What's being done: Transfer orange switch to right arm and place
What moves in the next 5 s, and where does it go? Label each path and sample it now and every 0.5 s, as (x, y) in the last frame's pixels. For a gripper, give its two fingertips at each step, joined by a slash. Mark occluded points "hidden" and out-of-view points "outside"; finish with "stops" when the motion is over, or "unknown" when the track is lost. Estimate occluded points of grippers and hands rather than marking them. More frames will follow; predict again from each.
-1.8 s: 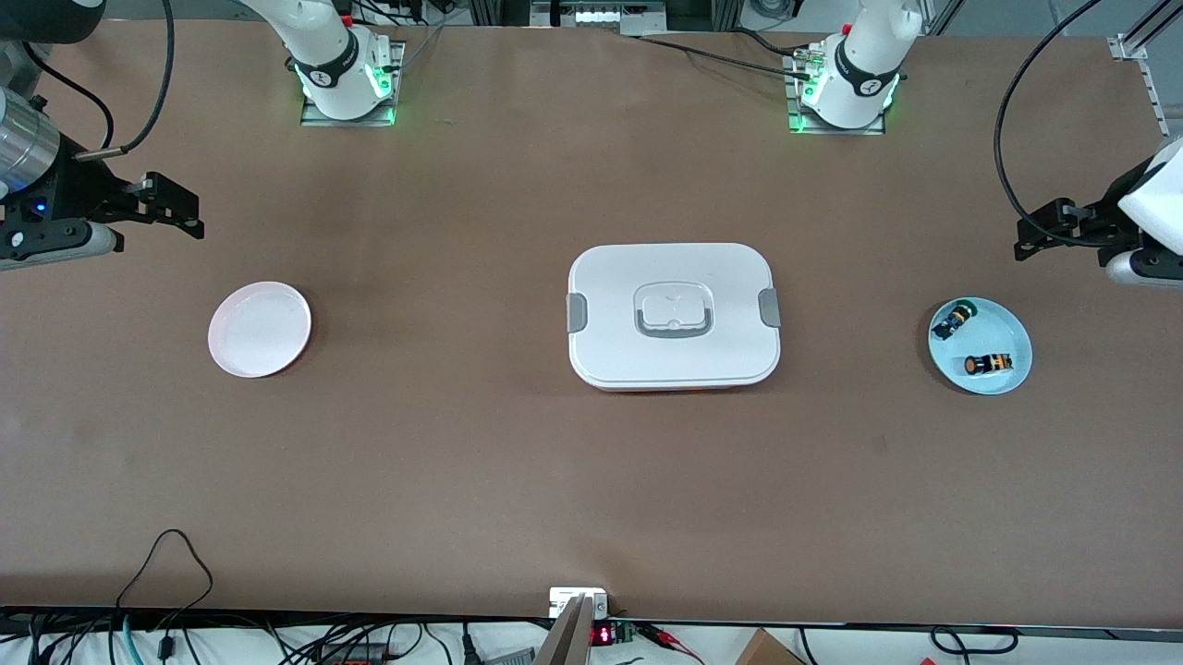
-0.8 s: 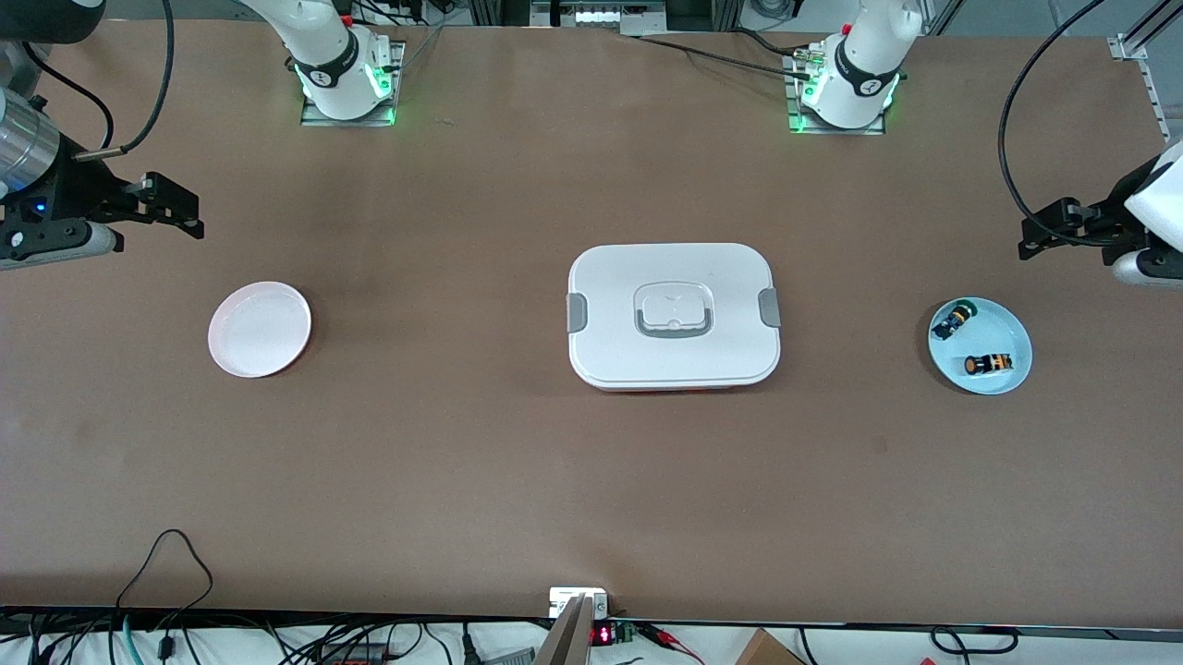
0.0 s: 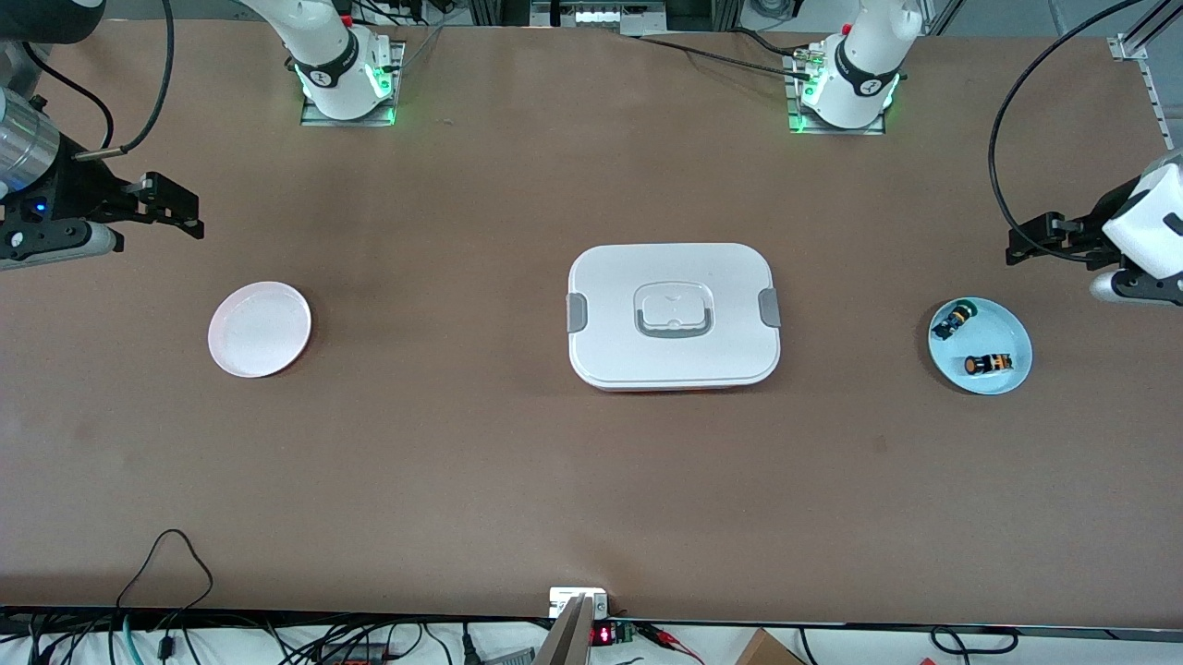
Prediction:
robot's left gripper: (1010, 258)/(1083, 264) (1008, 275)/(1077, 278) (1007, 282)/(1070, 281) (995, 325)/(1051, 321) (990, 356)/(1043, 351) (964, 364)/(1013, 360) (966, 364)/(1014, 359) (962, 364)/(1011, 358) (962, 364)/(1008, 359) stops

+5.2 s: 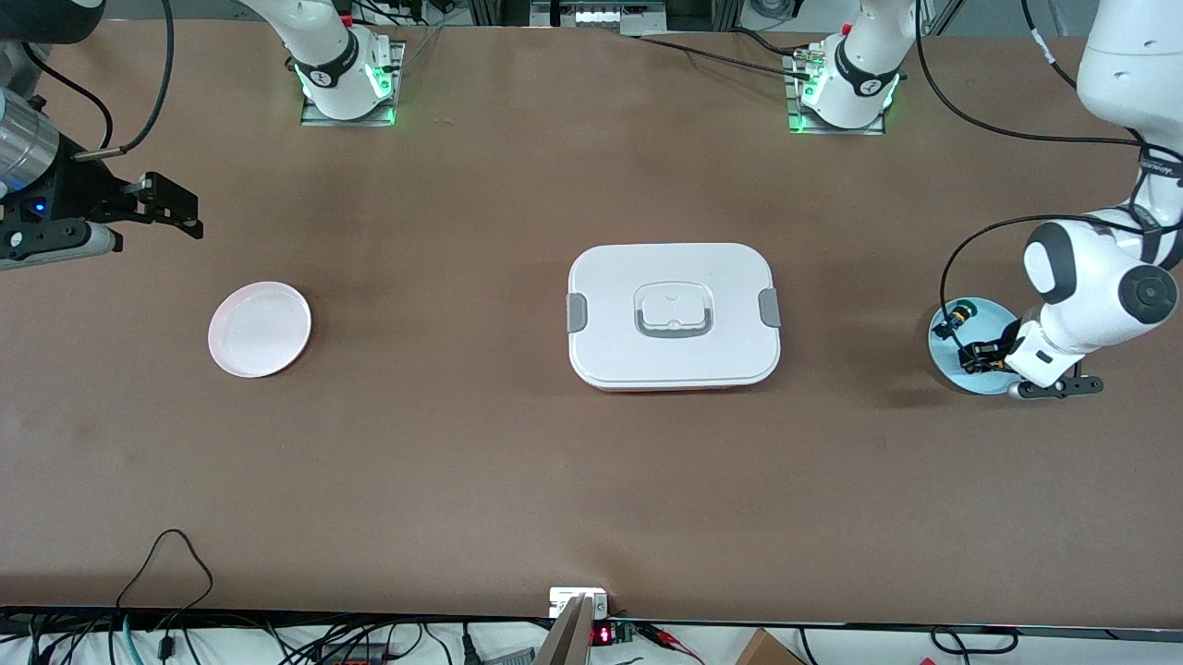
orange and black switch: (983, 360) (982, 329) (937, 319) (861, 321) (774, 327) (712, 316) (651, 305) (610, 297) stops
robot's left gripper: (964, 363)/(1000, 360) (974, 323)/(1013, 322) (924, 314)/(960, 326) (866, 307)/(883, 336) (767, 301)/(765, 345) (674, 290)/(667, 341) (626, 272)/(619, 321) (602, 272)/(598, 322) stops
robot's right gripper: (124, 245)/(197, 233) (119, 245)/(194, 234) (120, 245)/(194, 234) (118, 245)/(193, 235) (143, 244)/(214, 229) (270, 252)/(316, 230) (375, 263)/(398, 242) (486, 279)/(494, 270) (576, 278)/(578, 271) (603, 273)/(606, 266) (612, 282)/(615, 273)

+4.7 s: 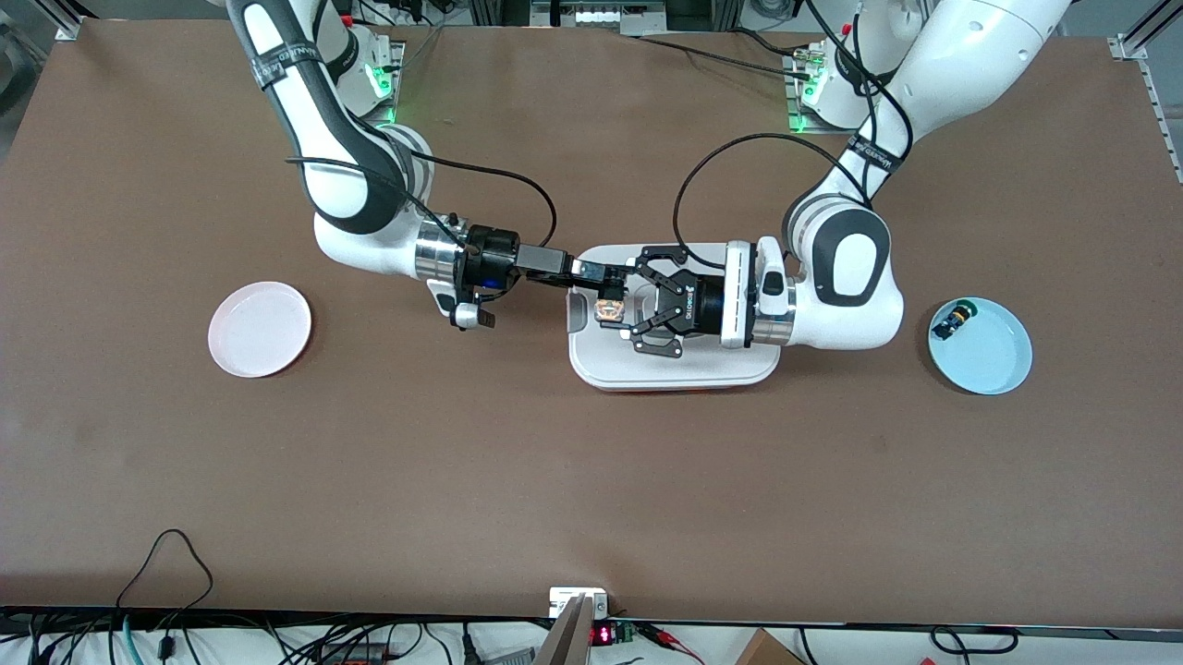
orange and black switch: (610, 297) (610, 297) (611, 297) (612, 297) (612, 298) (613, 299) (603, 304) (582, 314) (548, 322) (449, 313) (358, 293)
robot's left gripper: (603, 273)/(599, 323) (603, 273)/(599, 323) (604, 273)/(600, 323) (604, 273)/(600, 323) (605, 274)/(601, 324) (605, 275)/(601, 325) (610, 269)/(605, 330) (623, 270)/(619, 336) (702, 252)/(688, 318) (743, 227)/(731, 287) (806, 221)/(819, 271)
robot's right gripper: (605, 281)/(607, 273) (618, 280)/(621, 271) (625, 280)/(628, 273) (626, 288)/(629, 282) (627, 291)/(630, 286) (629, 291)/(631, 287) (627, 293)/(629, 289) (613, 307)/(614, 303) (567, 317)/(568, 312) (469, 307)/(468, 301) (369, 286)/(376, 278)

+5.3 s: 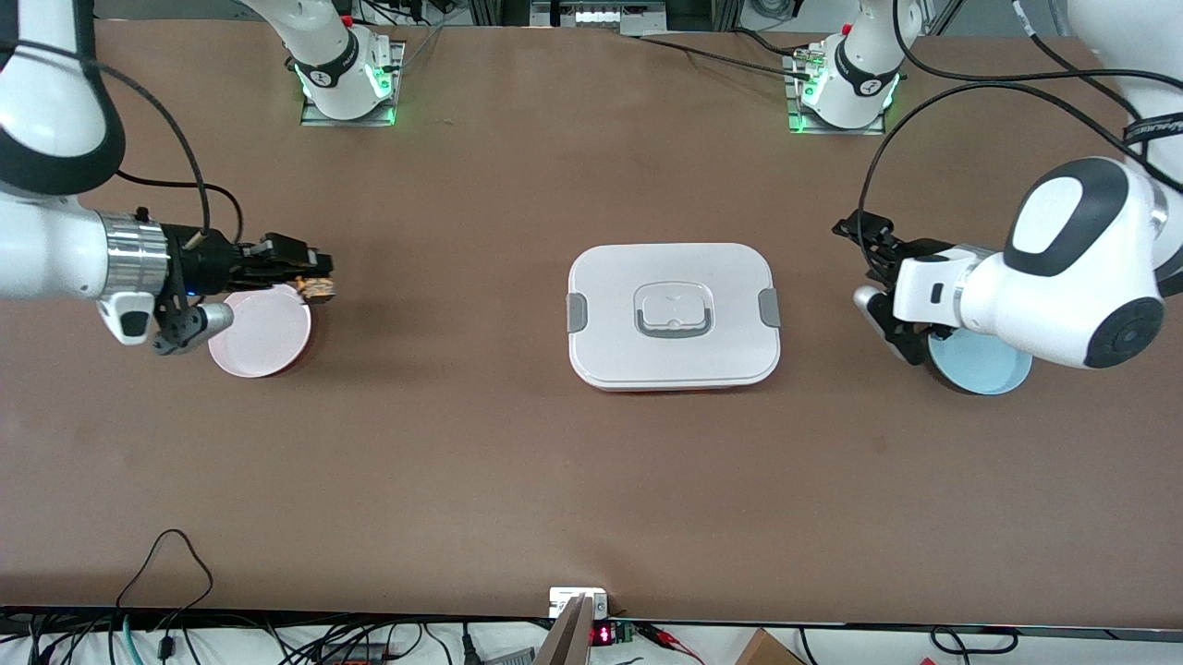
orange and black switch: (314, 281) (239, 295) (248, 310) (257, 324) (263, 334) stops
robot's left gripper: (838, 227)/(869, 268) (924, 250)/(980, 279) (1016, 285)/(1092, 299) (1012, 248)/(1089, 254) (1005, 244)/(1081, 251) stops
robot's right gripper: (314, 274)/(329, 265) (226, 290)/(250, 283) (224, 322)/(247, 317) (246, 333)/(267, 329) (252, 333)/(272, 330) (240, 337)/(273, 332) (198, 324)/(255, 314) (155, 263)/(221, 246) (136, 239)/(206, 221) stops

